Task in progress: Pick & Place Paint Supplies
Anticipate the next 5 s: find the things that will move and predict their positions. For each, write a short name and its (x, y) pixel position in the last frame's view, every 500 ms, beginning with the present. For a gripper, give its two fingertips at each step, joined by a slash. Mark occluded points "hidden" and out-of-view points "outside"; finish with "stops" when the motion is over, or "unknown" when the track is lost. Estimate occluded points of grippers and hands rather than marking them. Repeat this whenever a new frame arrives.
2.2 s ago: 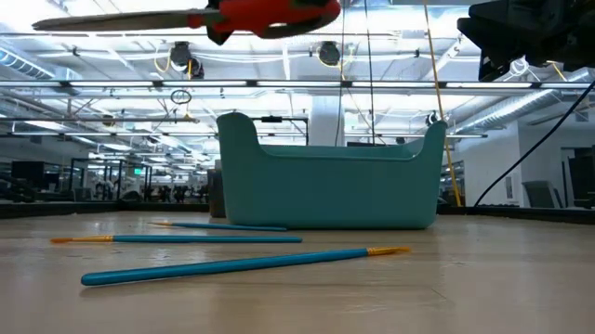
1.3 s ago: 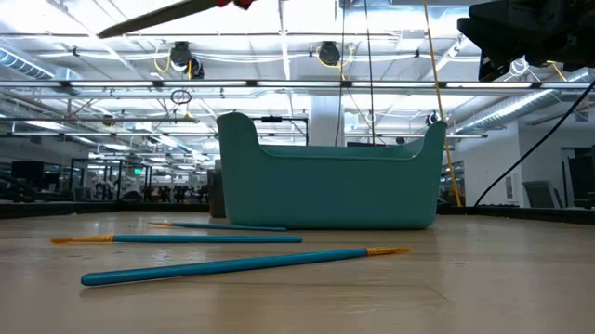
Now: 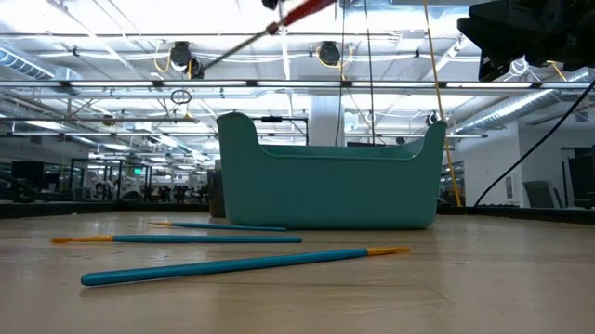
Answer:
red-handled scissors: (279, 25) (293, 61) (307, 96) (321, 132) (321, 166) hidden hidden hidden hidden hidden hidden
robot's left gripper: outside (359, 28)/(363, 23) (354, 63)/(358, 60) (361, 114)/(365, 114) (362, 152)/(366, 153) (361, 165)/(365, 167) (355, 164)/(364, 166) (334, 68)/(341, 61) (232, 76)/(232, 66) (175, 170)/(172, 171) (174, 208)/(167, 209)

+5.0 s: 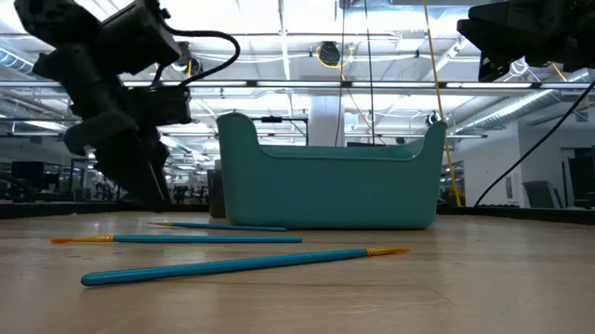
blue paintbrush: (218, 225) (218, 225) (219, 226) (216, 225) (219, 179) (248, 67) (287, 4) (318, 5) (324, 16) stops
robot's left gripper: (174, 208)/(167, 209) (167, 230)/(156, 235) (157, 237)/(153, 238) (143, 242)/(142, 242) (143, 212)/(142, 211) (227, 53)/(227, 52) (270, 12)/(270, 11) (310, 5)/(310, 5) (307, 24)/(307, 23) (306, 28)/(306, 28) (305, 29)/(305, 29)
robot's right gripper: (465, 10)/(457, 20) (465, 10)/(457, 20) (465, 10)/(457, 20) (465, 11)/(457, 20) (465, 10)/(457, 20) (465, 10)/(457, 20) outside/(452, 12) outside outside outside outside

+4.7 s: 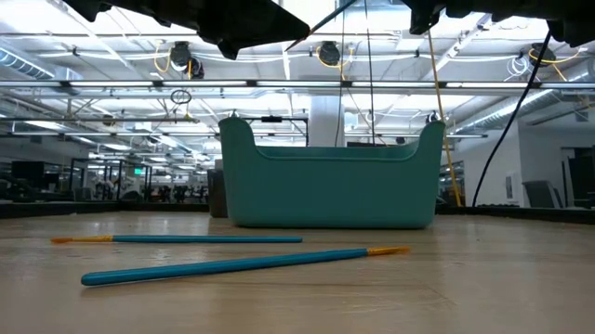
blue paintbrush: (325, 20) (329, 20) (341, 17) (350, 50) (346, 91) (354, 151) hidden hidden hidden hidden hidden
robot's left gripper: (305, 29)/(305, 29) (305, 29)/(305, 28) outside (263, 19)/(265, 3) (261, 33)/(261, 25) (267, 57)/(270, 48) (271, 60)/(272, 49) (270, 60)/(272, 48) (269, 62)/(272, 47) (223, 51)/(203, 13) (150, 149)/(117, 141)
robot's right gripper: outside outside outside (383, 7)/(383, 7) (368, 58)/(368, 58) (370, 125)/(370, 125) (364, 151)/(364, 151) (362, 134)/(367, 137) (370, 81)/(372, 92) outside outside

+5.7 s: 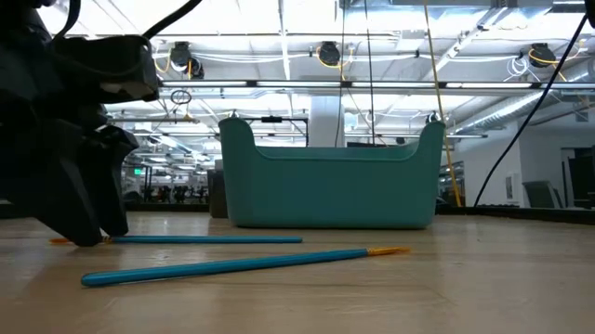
blue paintbrush: (177, 239) (178, 240) (166, 237) (198, 136) (207, 35) (221, 15) (242, 18) (284, 41) (290, 208) (278, 232) (283, 233)
robot's left gripper: (118, 251)/(89, 264) (84, 267)/(82, 268) (99, 250)/(99, 250) (145, 142)/(145, 142) (177, 31)/(177, 31) (200, 28)/(200, 28) (216, 32)/(216, 32) (241, 55)/(241, 55) (245, 76)/(245, 76) (238, 119)/(238, 116) (226, 246)/(224, 248)
robot's right gripper: outside outside outside outside outside outside (380, 0)/(377, 16) outside/(349, 19) (354, 27)/(346, 51) stops

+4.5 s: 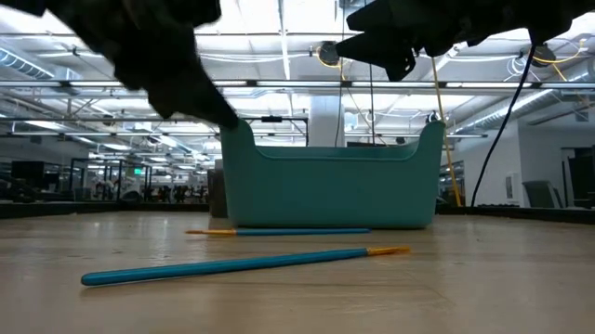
blue paintbrush: (278, 232) (283, 233) (287, 235) (268, 199) (249, 155) (246, 142) (250, 134) (253, 129) (252, 128) (250, 122) (246, 113)
robot's left gripper: (238, 119)/(238, 116) (226, 246)/(224, 248) (203, 279)/(203, 280) (194, 238)/(194, 238) (191, 145)/(191, 145) (197, 138)/(197, 138) (205, 128)/(205, 128) (206, 126)/(206, 126) (206, 125)/(206, 125) (206, 125)/(206, 125) (227, 96)/(225, 83)
robot's right gripper: (357, 32)/(349, 54) (357, 30)/(348, 52) (356, 29)/(348, 51) (356, 31)/(348, 52) (368, 44)/(354, 66) (347, 92)/(335, 110) (332, 121)/(323, 135) (338, 138)/(333, 144) (340, 136)/(337, 139) (333, 121)/(333, 121) (332, 120)/(332, 120)

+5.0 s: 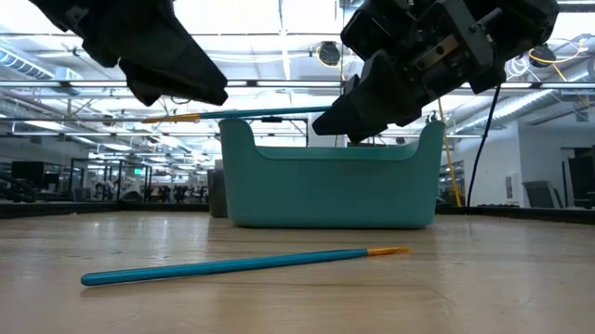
blue paintbrush: (246, 113) (284, 86) (319, 66) (347, 67) (363, 100) (379, 134) hidden hidden hidden hidden hidden
robot's left gripper: (227, 96)/(225, 83) (222, 0)/outside outside outside outside (259, 31)/(257, 20) (264, 58)/(266, 50) (265, 59)/(266, 51) (264, 60)/(266, 53) (265, 58)/(267, 49) (268, 53)/(270, 43)
robot's right gripper: (332, 120)/(332, 120) (351, 97)/(351, 97) (380, 59)/(380, 59) (404, 60)/(404, 60) (399, 53)/(399, 53) (402, 99)/(402, 99) (422, 146)/(422, 146) (405, 161)/(405, 161) (401, 160)/(404, 161) (397, 106)/(402, 111) (394, 5)/(384, 25)

